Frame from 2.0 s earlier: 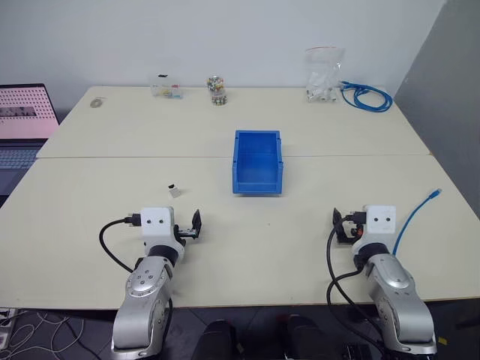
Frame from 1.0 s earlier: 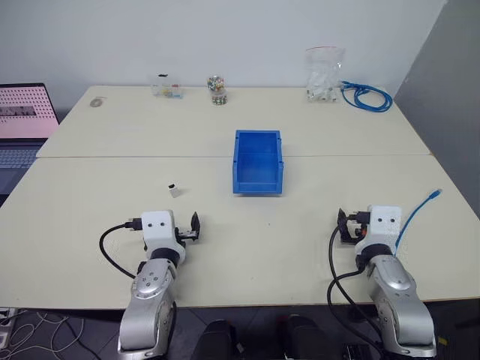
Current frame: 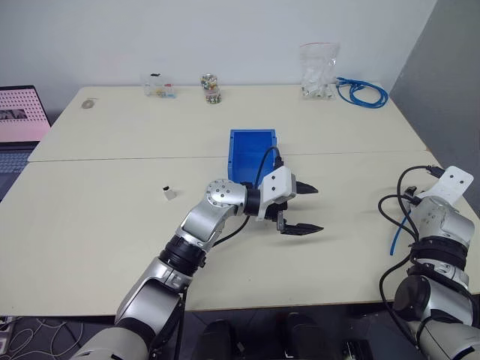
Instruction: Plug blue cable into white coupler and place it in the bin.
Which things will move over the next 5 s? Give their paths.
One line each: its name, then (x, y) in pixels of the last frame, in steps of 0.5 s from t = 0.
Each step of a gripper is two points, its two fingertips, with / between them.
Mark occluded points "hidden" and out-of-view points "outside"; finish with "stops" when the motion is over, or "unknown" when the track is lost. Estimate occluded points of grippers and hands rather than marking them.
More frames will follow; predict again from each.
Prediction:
short blue network cable: (407, 217) (407, 216) (406, 215) (367, 219) (276, 227) (272, 228) (270, 228) (275, 228) (286, 222) (300, 214) (317, 200)
small white coupler: (169, 193) (166, 194) (163, 195) (157, 197) (171, 191) (167, 191) (164, 193) (170, 191) (172, 192) (170, 193) (165, 194)
left gripper: (319, 191)/(324, 228) (314, 186)/(319, 222) (309, 181)/(313, 215) (237, 230)/(250, 265) (175, 271)/(207, 289) (187, 229)/(213, 252) (219, 218)/(223, 248) (227, 217)/(229, 247) (239, 222)/(240, 244) (251, 231)/(253, 242) (266, 237)/(268, 239)
right gripper: (412, 187)/(439, 200) (413, 190)/(431, 199) (415, 196)/(421, 199) (329, 200)/(331, 198) (247, 228)/(248, 223) (257, 231)/(264, 203) (293, 248)/(308, 218) (296, 245)/(313, 217) (294, 248)/(309, 225) (292, 252)/(303, 236) (285, 247)/(289, 240)

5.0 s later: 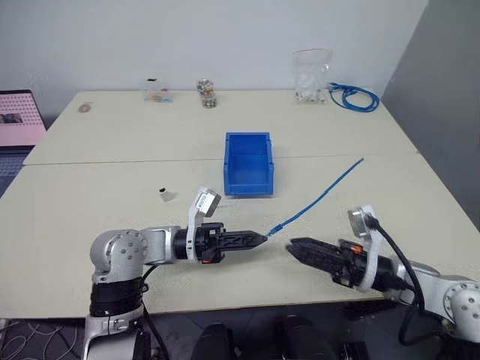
short blue network cable: (317, 200) (317, 211) (317, 210) (315, 203) (319, 193) (317, 184) (322, 185) (323, 186) (312, 168) (300, 172) (291, 176)
small white coupler: (165, 194) (168, 193) (168, 193) (166, 194) (171, 192) hidden hidden hidden (260, 238) (266, 239) (266, 240)
left gripper: (266, 237)/(268, 239) (269, 243)/(271, 245) (270, 243)/(271, 245) (252, 241)/(258, 246) (197, 231)/(219, 240) (160, 196)/(190, 193) (167, 192)/(186, 189) (178, 192)/(191, 189) (244, 228)/(251, 237) (265, 237)/(270, 249) (265, 238)/(270, 250)
right gripper: (285, 247)/(289, 240) (269, 231)/(271, 229) (271, 228)/(272, 226) (272, 219)/(273, 217) (278, 207)/(279, 205) (275, 199)/(276, 197) (279, 199)/(280, 197) (279, 200)/(281, 198) (268, 214)/(270, 210) (262, 228)/(263, 223) (262, 234)/(262, 228)

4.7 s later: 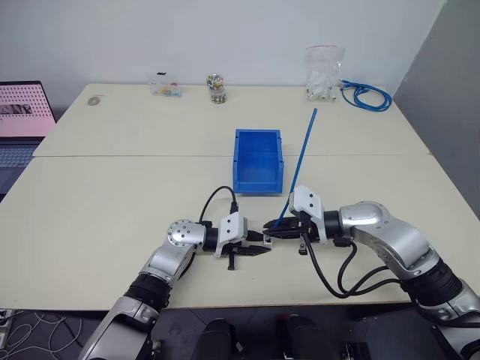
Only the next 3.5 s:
short blue network cable: (296, 174) (288, 177) (283, 178) (271, 179) (257, 179) (263, 172) (273, 156) (283, 139)
small white coupler: (267, 239) (265, 240) (264, 241) (263, 241) (261, 241) (259, 230) (256, 202) (253, 175)
left gripper: (266, 237)/(271, 249) (264, 238)/(270, 250) (263, 239)/(269, 250) (262, 239)/(268, 250) (260, 239)/(266, 251) (250, 230)/(260, 242) (227, 208)/(247, 218) (203, 186)/(234, 195)
right gripper: (263, 232)/(263, 226) (262, 236)/(261, 230) (262, 239)/(261, 232) (259, 239)/(259, 233) (253, 239)/(253, 233) (255, 220)/(255, 215) (263, 175)/(264, 171) (271, 130)/(272, 128)

